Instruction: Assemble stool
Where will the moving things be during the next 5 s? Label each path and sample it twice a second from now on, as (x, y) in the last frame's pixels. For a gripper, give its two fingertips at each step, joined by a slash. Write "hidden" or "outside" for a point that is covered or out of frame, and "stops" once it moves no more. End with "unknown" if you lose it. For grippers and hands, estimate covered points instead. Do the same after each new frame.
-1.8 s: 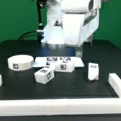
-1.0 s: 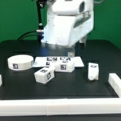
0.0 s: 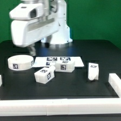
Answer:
round white stool seat: (21, 63) (21, 63) (21, 63) (21, 63) (21, 63) (20, 63) (18, 62) (20, 58) (26, 57) (36, 60) (63, 72)
gripper: (39, 55)/(50, 48) (28, 55)/(40, 49) (15, 54)/(31, 50) (15, 55)/(31, 51) (18, 62)/(33, 58) (19, 64)/(33, 61) (25, 62)/(28, 62) (31, 56)/(32, 56) (37, 54)/(37, 54) (48, 57)/(49, 57) (72, 66)/(72, 66)

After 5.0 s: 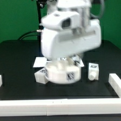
round white stool seat: (63, 72) (68, 77) (82, 82) (94, 87) (98, 89) (102, 92) (98, 92) (96, 92) stops
gripper: (72, 66)/(72, 66) (79, 73)/(80, 73) (101, 81)/(102, 81) (103, 80)/(104, 80) (103, 82)/(104, 82) (110, 89)/(110, 88) (103, 91)/(109, 87) (97, 93)/(108, 85) (97, 76)/(110, 69) (92, 74)/(107, 69) (87, 68)/(104, 64)

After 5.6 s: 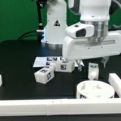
white stool leg: (93, 71) (93, 71) (95, 71) (100, 68) (100, 69) (100, 69) (100, 69) (98, 70) (97, 70) stops
gripper: (84, 71)/(101, 69) (84, 73)/(103, 72) (89, 74)/(99, 73) (100, 71)/(106, 69) (104, 71)/(106, 68) (102, 72)/(100, 69) (106, 71)/(99, 69) (104, 71)/(96, 69) (103, 71)/(94, 69) (105, 68)/(88, 63) (104, 66)/(90, 60)

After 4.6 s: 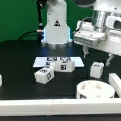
gripper: (105, 66)/(88, 60) (104, 66)/(91, 60) (96, 63)/(94, 58) (92, 63)/(98, 59) (86, 62)/(102, 60) (89, 63)/(109, 63) (87, 65)/(106, 67) (86, 62)/(105, 65) (83, 66)/(102, 69) (85, 68)/(103, 72) (87, 69)/(104, 73)

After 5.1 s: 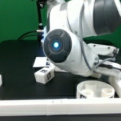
white stool leg: (97, 70) (96, 70) (96, 63) (95, 57) (96, 51) (95, 54) (98, 56) (100, 56) (106, 57) (114, 59) (112, 64)
gripper: (88, 69)/(105, 73) (90, 70)/(102, 72) (91, 60)/(100, 61) (92, 56)/(102, 56) (90, 48)/(102, 47) (87, 49)/(99, 48) (90, 51)/(103, 50) (93, 51)/(106, 50) (107, 50)/(118, 50) (109, 52)/(120, 52) (107, 57)/(118, 57)

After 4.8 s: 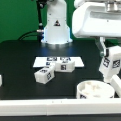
round white stool seat: (96, 92) (96, 92) (96, 92) (97, 91) (100, 91) (102, 92) (102, 92) (102, 92) (102, 92) (102, 92) (100, 92)
white stool leg: (111, 64) (112, 66) (112, 72) (113, 77) (116, 78) (118, 79) (118, 79) (118, 79) (118, 79) (118, 79) (116, 80)
gripper: (107, 56)/(117, 56) (108, 59)/(118, 59) (108, 65)/(118, 65) (109, 71)/(119, 70) (114, 71)/outside (110, 70)/outside (112, 64)/outside (111, 69)/outside (117, 71)/outside outside/(118, 65) outside/(117, 70)

